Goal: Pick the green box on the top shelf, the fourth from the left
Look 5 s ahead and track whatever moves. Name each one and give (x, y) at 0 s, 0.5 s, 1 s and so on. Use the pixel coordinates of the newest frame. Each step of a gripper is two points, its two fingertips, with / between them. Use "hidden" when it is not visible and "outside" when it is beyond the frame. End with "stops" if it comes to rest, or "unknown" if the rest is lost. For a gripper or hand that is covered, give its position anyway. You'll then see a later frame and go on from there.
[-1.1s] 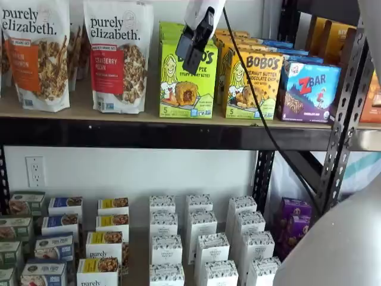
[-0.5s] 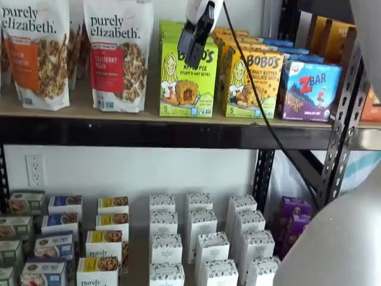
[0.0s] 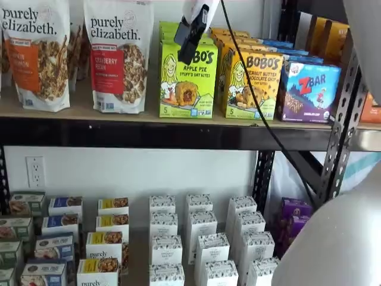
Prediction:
robot gripper: (184, 63)/(178, 42) (187, 58)/(182, 38) (190, 52)/(185, 33) (195, 58)/(188, 40) (198, 64)/(191, 47) (199, 67)/(192, 51) (198, 69)/(192, 53) (197, 69)/(192, 54) (195, 68)/(192, 58) stops

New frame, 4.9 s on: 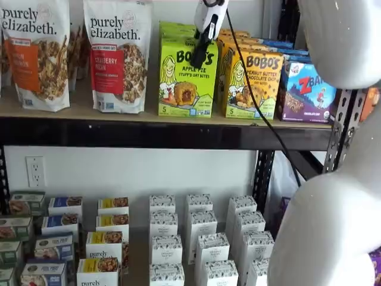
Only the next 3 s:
green Bobo's apple pie box: (188, 77) (190, 80) (194, 80) (197, 80) (202, 86) (208, 92) (211, 95)
robot gripper: (196, 67)/(193, 58) (199, 67)/(196, 58) (202, 67)/(199, 58) (207, 66)/(204, 57) (213, 72)/(209, 62) (218, 77)/(215, 68) (222, 81)/(218, 71)

